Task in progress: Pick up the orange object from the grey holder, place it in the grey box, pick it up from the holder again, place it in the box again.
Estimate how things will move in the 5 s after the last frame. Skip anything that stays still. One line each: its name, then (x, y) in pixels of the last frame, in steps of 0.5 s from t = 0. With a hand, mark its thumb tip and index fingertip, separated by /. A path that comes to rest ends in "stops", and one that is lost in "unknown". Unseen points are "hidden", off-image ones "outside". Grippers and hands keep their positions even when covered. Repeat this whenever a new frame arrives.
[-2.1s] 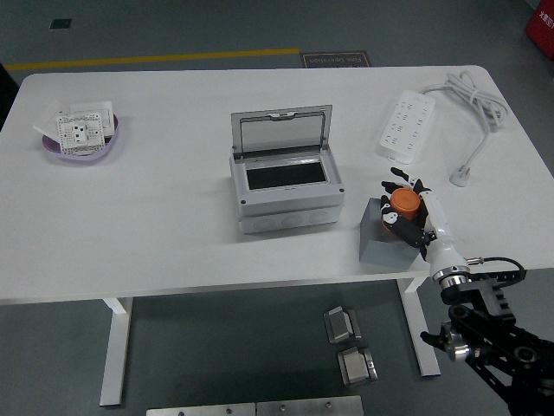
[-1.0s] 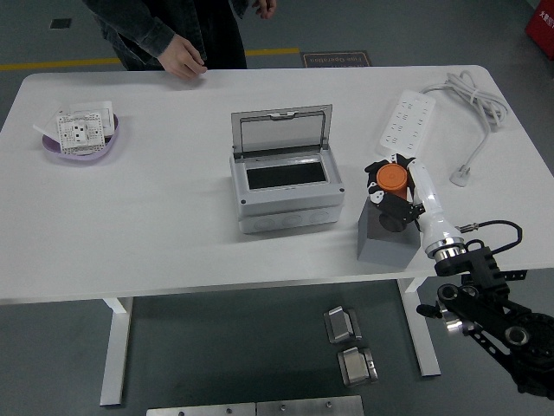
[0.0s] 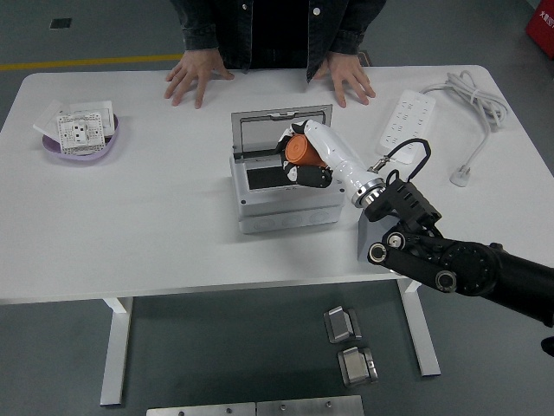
orange cylinder: (309, 154) (292, 159) (292, 162) (289, 162) (268, 185) stops
transparent hinged box lid: (281, 131) (281, 131) (281, 131) (281, 131) (281, 132) (280, 133) (280, 133) (281, 134) (282, 139) (284, 151) (286, 166)
white and black robot hand: (285, 163)/(278, 147) (272, 170)/(262, 148) (272, 174)/(256, 149) (268, 164)/(252, 119) (274, 165)/(261, 112) (277, 138)/(270, 81) (264, 118)/(263, 61) (269, 127)/(269, 79) (272, 150)/(267, 105) (280, 165)/(274, 119) (287, 177)/(281, 130)
human hand on the left: (233, 77)/(197, 107) (235, 88)/(200, 120) (235, 90)/(201, 124) (235, 90)/(201, 124) (235, 90)/(201, 124) (235, 90)/(201, 124) (235, 90)/(201, 124) (235, 90)/(201, 124) (235, 90)/(201, 124) (209, 78)/(177, 102) (166, 57)/(138, 66)
human hand on the right: (314, 77)/(344, 107) (318, 78)/(345, 107) (317, 81)/(345, 109) (315, 83)/(343, 109) (310, 91)/(321, 104) (279, 117)/(292, 132) (282, 119)/(290, 143) (283, 118)/(290, 142) (284, 116)/(292, 139) (280, 110)/(286, 127) (270, 104)/(274, 115)

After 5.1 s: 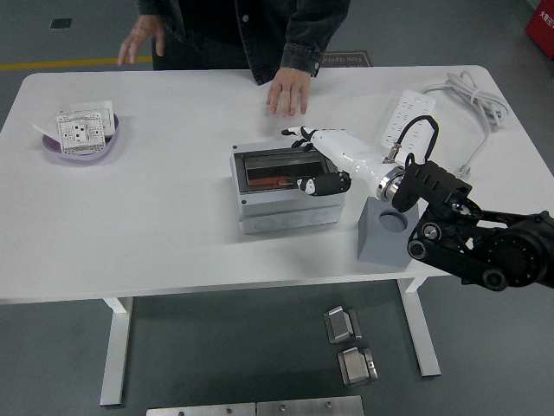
white and black robot hand: (288, 179)/(282, 132) (366, 145)/(377, 101) (462, 121)/(480, 86) (550, 122)/(552, 102) (548, 126)/(552, 110) (548, 132)/(552, 115) (551, 137)/(552, 117) outside outside (552, 140)/(552, 120) (545, 139)/(551, 118)

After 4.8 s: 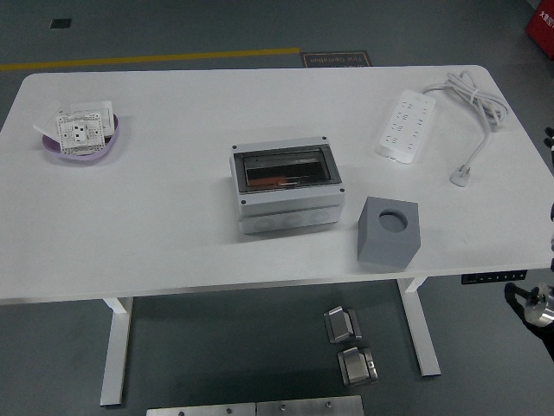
transparent hinged box lid: (287, 168) (287, 168) (287, 168) (287, 168) (287, 168) (287, 168) (287, 168) (287, 168) (285, 157) (282, 135) (280, 130)
white and black robot hand: (551, 139)/(552, 120) (532, 140)/(546, 116) (492, 145)/(499, 117) (480, 151)/(486, 110) (482, 117)/(491, 103) (481, 115)/(489, 102) (483, 110)/(492, 99) (487, 111)/(495, 99) (486, 123)/(492, 103) (482, 144)/(485, 108) (484, 149)/(487, 110)
human hand on the left: outside outside outside outside outside (74, 36)/(71, 47) (160, 78)/(156, 94) (243, 133)/(232, 158) (246, 152)/(237, 166) (244, 146)/(240, 150) (244, 146)/(239, 153)
human hand on the right: outside outside outside outside outside outside outside (315, 142)/(341, 161) (323, 145)/(337, 159) (316, 136)/(315, 142) (269, 171)/(251, 181)

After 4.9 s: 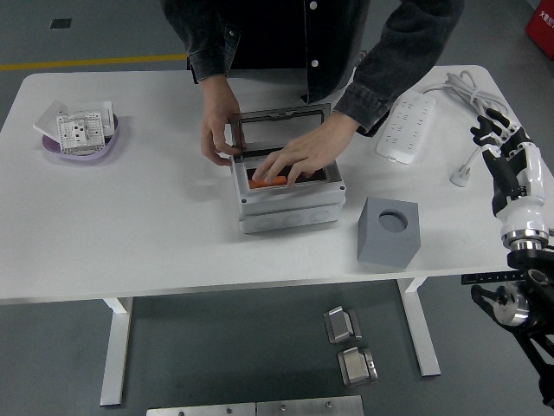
orange cylinder: (267, 185) hidden (390, 208) (395, 208) (399, 209) stops
white and black robot hand: (484, 149)/(487, 110) (483, 150)/(487, 111) (483, 152)/(487, 112) (471, 157)/(476, 123) (432, 176)/(436, 147) (401, 179)/(434, 147) (383, 189)/(417, 155) (378, 192)/(408, 160) (377, 193)/(405, 163) (374, 200)/(405, 164) (379, 202)/(400, 166)
human hand on the left: (244, 146)/(239, 153) (244, 146)/(239, 153) (242, 141)/(236, 151) (136, 83)/(140, 96) outside outside outside outside outside outside (100, 51)/(92, 59)
human hand on the right: (270, 170)/(255, 179) (262, 176)/(235, 190) (356, 188)/(359, 210) (368, 125)/(379, 137) (203, 44)/(212, 40) outside outside outside outside outside outside

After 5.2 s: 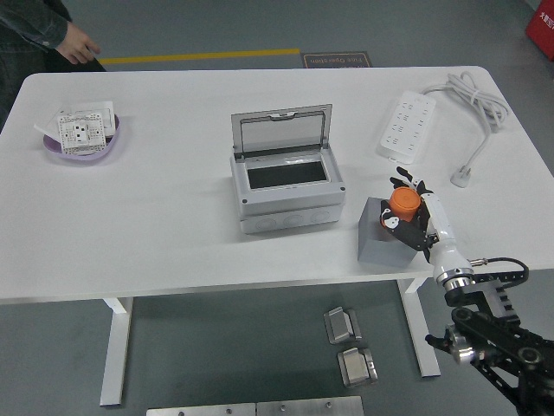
orange cylinder: (400, 209) (398, 209) (394, 199) (390, 184) (363, 147) (340, 146) (304, 151) (279, 158) (273, 165) (275, 172) (280, 177)
white and black robot hand: (383, 201)/(397, 168) (381, 201)/(383, 180) (375, 192)/(374, 175) (368, 178)/(364, 161) (338, 147)/(332, 133) (319, 153)/(313, 138) (282, 162)/(275, 146) (258, 171)/(249, 152) (248, 174)/(239, 156) (247, 177)/(233, 141) (251, 160)/(239, 107)
human hand on the left: (100, 51)/(92, 59) (170, 71)/(159, 83) (211, 82)/(200, 102) (240, 65)/(235, 93) (233, 63)/(236, 93) (232, 65)/(237, 93) (233, 65)/(238, 93) stops
human hand on the right: outside outside outside (275, 120)/(293, 126) (276, 115)/(286, 141) (276, 104)/(286, 142) stops

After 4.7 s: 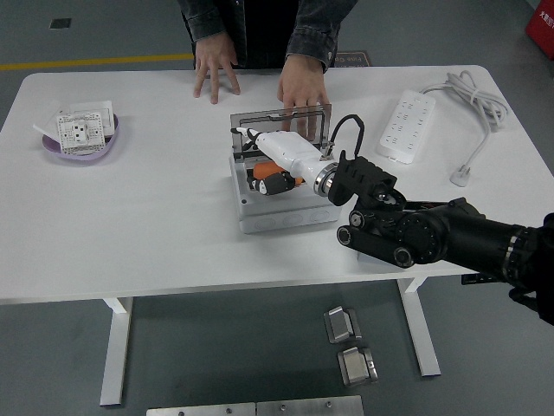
transparent hinged box lid: (280, 130) (280, 130) (280, 130) (281, 131) (282, 135) (283, 145) (285, 158) (285, 167) stops
white and black robot hand: (248, 179)/(232, 130) (252, 147)/(243, 91) (256, 120)/(253, 61) (261, 119)/(258, 71) (269, 140)/(262, 99) (267, 160)/(256, 118) (271, 170)/(261, 127) (314, 138)/(314, 91) (427, 105)/(447, 64) (520, 104)/(540, 81) (540, 100)/(550, 86)
human hand on the left: (237, 64)/(239, 94) (237, 64)/(239, 94) (237, 64)/(239, 94) (237, 64)/(239, 94) (237, 64)/(239, 94) (237, 64)/(239, 94) (231, 64)/(228, 89) (222, 62)/(212, 81) outside outside outside
human hand on the right: (280, 101)/(287, 141) (280, 101)/(287, 141) (280, 101)/(287, 141) (280, 101)/(287, 142) (281, 101)/(287, 141) (281, 102)/(286, 136) (280, 106)/(285, 136) (241, 94)/(252, 113) (184, 69)/(202, 69) outside outside

